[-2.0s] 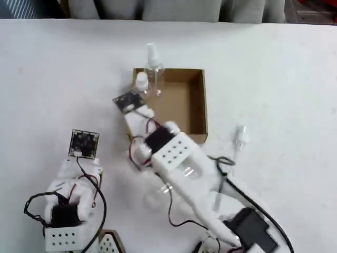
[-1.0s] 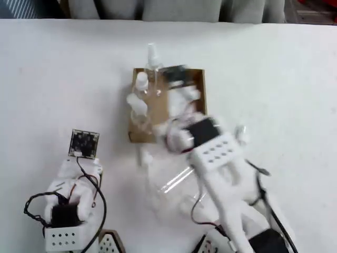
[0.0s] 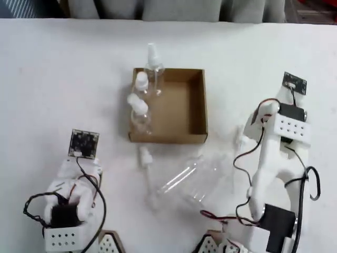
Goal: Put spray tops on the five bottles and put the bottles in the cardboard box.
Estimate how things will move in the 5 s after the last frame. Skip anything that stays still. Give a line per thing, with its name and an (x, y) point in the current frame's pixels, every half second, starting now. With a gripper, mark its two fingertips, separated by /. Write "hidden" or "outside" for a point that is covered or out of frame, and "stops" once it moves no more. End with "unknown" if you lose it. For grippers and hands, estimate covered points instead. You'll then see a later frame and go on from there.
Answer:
white spray top with tube: (239, 147) (239, 147) (239, 147) (237, 146) hidden hidden hidden (144, 171) stops
left gripper: (86, 157)/(94, 158) (87, 157)/(95, 158) (89, 157)/(96, 158) (89, 157)/(96, 158) (89, 157)/(96, 158) (87, 157)/(94, 158) (86, 157)/(94, 158) (86, 157)/(94, 158) (86, 157)/(94, 158) (86, 157)/(94, 158) (96, 155)/(103, 157)
right gripper: (258, 135)/(277, 141) (237, 137)/(260, 142) (233, 136)/(252, 142) (236, 134)/(249, 138) (238, 115)/(250, 118) (173, 132)/(184, 128) (146, 167)/(156, 161) (171, 147)/(184, 143) (198, 141)/(212, 139) (227, 144)/(241, 144) (228, 144)/(242, 144)

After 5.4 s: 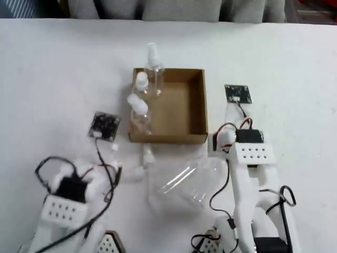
white spray top with tube: (144, 171) hidden hidden hidden (134, 161) (133, 162) (131, 162) (129, 163) (127, 163) hidden hidden
white spray top with tube: (148, 168) hidden hidden hidden (141, 169) (141, 169) (141, 169) (142, 169) (145, 169) stops
left gripper: (103, 154)/(111, 156) (114, 158)/(122, 160) (125, 162)/(133, 164) (136, 167)/(144, 169) (109, 158)/(117, 157) (85, 151)/(93, 148) (94, 152)/(103, 150) (107, 155)/(126, 152) (108, 157)/(138, 153) (108, 162)/(137, 159) (108, 165)/(136, 164)

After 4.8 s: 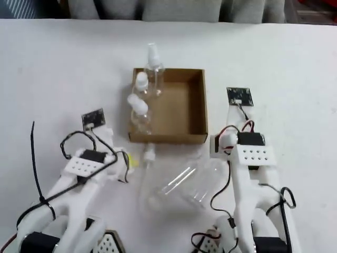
clear plastic bottle: (205, 181) (205, 181) (205, 181) (205, 181) (205, 182) (206, 182) (214, 178) (228, 172) (242, 165) (247, 163) (249, 161)
left gripper: (108, 166)/(137, 162) (107, 164)/(134, 166) (105, 162)/(131, 169) (103, 160)/(128, 171) (103, 158)/(130, 164) (102, 155)/(131, 158) (102, 155)/(132, 156) (103, 155)/(132, 157) stops
right gripper: (229, 146)/(242, 147) (229, 146)/(242, 147) (229, 146)/(242, 147) (228, 147)/(241, 148) (223, 153)/(237, 155) (219, 159)/(233, 161) (224, 157)/(238, 160) (235, 150)/(249, 153) (246, 144)/(260, 147) (250, 142)/(264, 146) (253, 142)/(267, 146)

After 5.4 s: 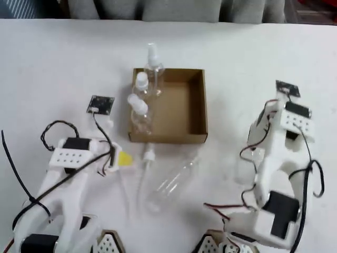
white spray top with tube: (119, 176) (119, 176) (119, 176) (119, 176) (119, 176) (119, 176) (119, 176) (119, 176) (117, 174) (113, 170) (107, 160)
clear plastic bottle: (251, 160) hidden hidden (242, 161) (241, 162) (240, 163) (242, 162) (243, 162) (243, 162) (243, 162) (235, 145)
left gripper: (104, 155)/(132, 160) (104, 155)/(132, 159) (104, 155)/(133, 158) (104, 155)/(133, 158) (103, 155)/(133, 156) (103, 154)/(133, 155) (100, 156)/(129, 156) (104, 161)/(130, 162) (110, 162)/(130, 164) (114, 158)/(127, 159) (106, 151)/(119, 153)
right gripper: (255, 141)/(269, 147) (253, 140)/(271, 144) (251, 144)/(270, 149) (239, 142)/(265, 151) (237, 146)/(264, 154) (235, 150)/(263, 157) (235, 147)/(263, 155) (235, 146)/(263, 154) (235, 146)/(262, 154) (235, 146)/(262, 154) (225, 130)/(252, 136)

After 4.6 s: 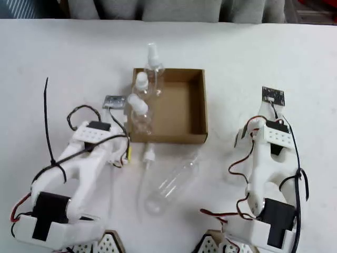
white spray top with tube: (113, 170) (106, 158) (98, 147) (82, 128) (64, 83) (90, 44) (160, 42) (154, 61) (151, 80) (155, 98) (162, 117)
clear plastic bottle: (243, 162) (233, 140) (224, 119) (202, 110) (181, 120) (167, 132) (160, 139) stops
clear plastic bottle: (172, 184) (171, 184) (171, 184) (170, 184) (168, 183) (166, 183) stops
left gripper: (114, 157)/(126, 158) (105, 150)/(117, 151) (95, 142)/(107, 144) (77, 120)/(92, 121) (58, 75)/(79, 74) (78, 31)/(105, 32) (147, 24)/(173, 30) (141, 44)/(165, 51) (138, 63)/(162, 71) (143, 82)/(165, 89) (155, 105)/(174, 113)
right gripper: (235, 146)/(262, 154) (222, 126)/(249, 131) (209, 107)/(236, 108) (188, 99)/(215, 97) (166, 113)/(192, 105) (151, 128)/(176, 115) (142, 136)/(165, 122) (144, 136)/(166, 121) stops

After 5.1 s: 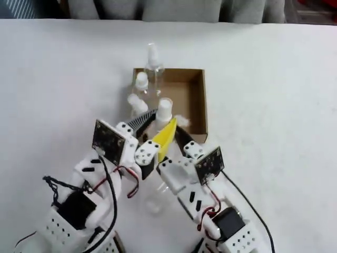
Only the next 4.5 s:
white spray top with tube: (164, 120) (164, 121) (165, 124) (164, 124) (167, 122) (188, 113) (219, 100) (220, 75) (203, 57) (193, 54)
clear plastic bottle: (162, 139) (165, 139) (165, 139) (165, 139) (168, 137) (187, 127) (213, 110) (215, 89) (200, 74) (190, 70)
clear plastic bottle: (164, 183) (164, 183) (164, 183) (164, 183) (165, 183) (168, 183) (172, 183) stops
left gripper: (157, 110)/(175, 118) (157, 111)/(176, 119) (158, 114)/(180, 124) (155, 117)/(177, 128) (145, 120)/(166, 131) (127, 121)/(142, 129) (108, 128)/(113, 129) (92, 133)/(96, 133) (85, 133)/(89, 133) (85, 133)/(89, 133)
right gripper: (145, 135)/(168, 121) (148, 133)/(171, 120) (149, 132)/(172, 119) (149, 132)/(172, 119) (152, 136)/(176, 118) (171, 128)/(198, 110) (198, 100)/(231, 96) (200, 75)/(232, 74) (186, 61)/(213, 58) (177, 59)/(201, 55)

